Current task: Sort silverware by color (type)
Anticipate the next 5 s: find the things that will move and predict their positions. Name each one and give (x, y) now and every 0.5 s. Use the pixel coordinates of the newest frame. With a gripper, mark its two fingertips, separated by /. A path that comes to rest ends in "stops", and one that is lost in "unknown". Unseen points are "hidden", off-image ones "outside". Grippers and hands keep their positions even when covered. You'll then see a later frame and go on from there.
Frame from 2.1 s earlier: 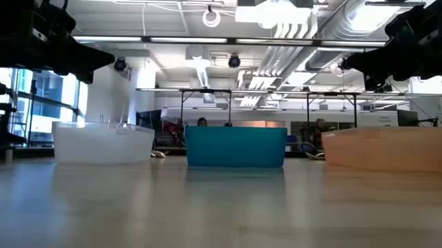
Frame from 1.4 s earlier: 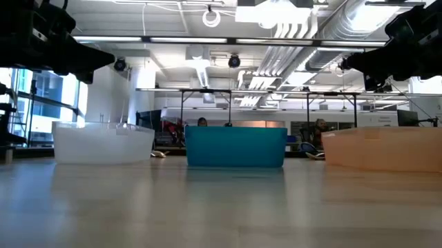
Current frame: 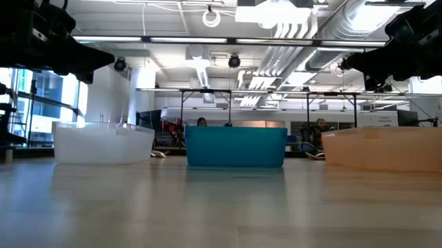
robot's left gripper: (116, 61)/(116, 61) (116, 61)/(116, 61) (116, 61)/(116, 61) (116, 61)/(116, 61) (116, 61)/(116, 61) (116, 61)/(116, 61) (116, 61)/(116, 61) (116, 61)/(116, 61) (116, 61)/(116, 61) (116, 59)/(116, 59) outside
robot's right gripper: (345, 65)/(345, 65) (345, 65)/(345, 65) (345, 65)/(345, 65) (345, 65)/(345, 65) (345, 65)/(345, 65) (352, 14)/(352, 14) outside outside (306, 5)/(306, 5) (301, 26)/(301, 26) (300, 24)/(300, 24)

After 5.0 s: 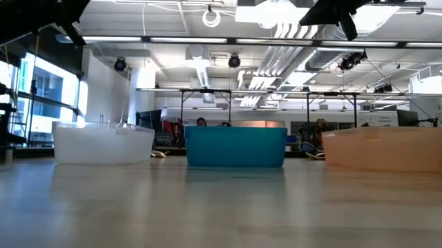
robot's left gripper: outside (130, 16)/(130, 14) outside outside outside outside outside outside outside outside outside
robot's right gripper: (300, 24)/(300, 24) (298, 13)/(298, 13) outside outside outside outside outside (278, 31)/(278, 31) (317, 98)/(324, 100) (334, 135)/(342, 136) (332, 147)/(341, 147)

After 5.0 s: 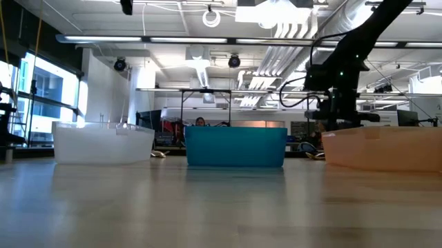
robot's right gripper: (332, 147)/(341, 147) (336, 151)/(345, 151) (339, 150)/(348, 150) (340, 151)/(349, 150) (337, 150)/(346, 149) (342, 149)/(352, 149) (344, 153)/(345, 153) (335, 151)/(335, 151) (326, 143)/(327, 143) (335, 153)/(345, 154) (334, 155)/(344, 155)

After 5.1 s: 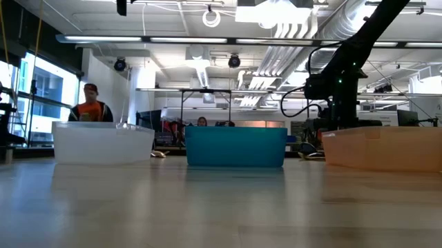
robot's right gripper: (334, 154)/(343, 154) (333, 151)/(343, 151) (337, 156)/(348, 156) (336, 156)/(346, 156) (338, 159)/(346, 159) (342, 160)/(343, 160) (344, 155)/(345, 155) (349, 156)/(349, 156) (348, 153)/(348, 153) (333, 127)/(333, 127) (287, 88)/(287, 88)

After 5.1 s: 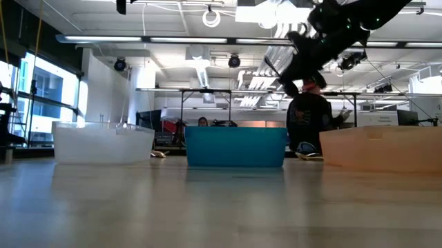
black serving spoon: (283, 79) (260, 26) (255, 5) (256, 4) (247, 6) (238, 7) (238, 9) (238, 10) (229, 14) (200, 20) (164, 18)
robot's right gripper: (276, 77)/(276, 77) (249, 15)/(249, 15) outside outside outside outside outside outside outside outside/(246, 8) outside/(253, 7)

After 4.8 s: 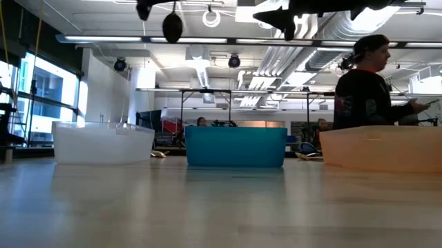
black serving spoon: (173, 23) (155, 12) (153, 11) (134, 41) (110, 85) (96, 121) (83, 146) (76, 149) (82, 156) stops
translucent white plastic bin: (103, 143) (103, 143) (103, 143) (103, 143) (102, 143) (101, 143) (98, 143) (93, 143) stops
robot's left gripper: outside outside outside (144, 19)/(144, 19) (130, 96)/(130, 96) (122, 121)/(122, 121) (112, 146)/(112, 146) (108, 156)/(108, 156) (110, 156)/(115, 155) (116, 138)/(122, 135) (144, 37)/(147, 28)
robot's right gripper: outside/(253, 14) outside outside outside outside outside outside outside outside/(252, 1) stops

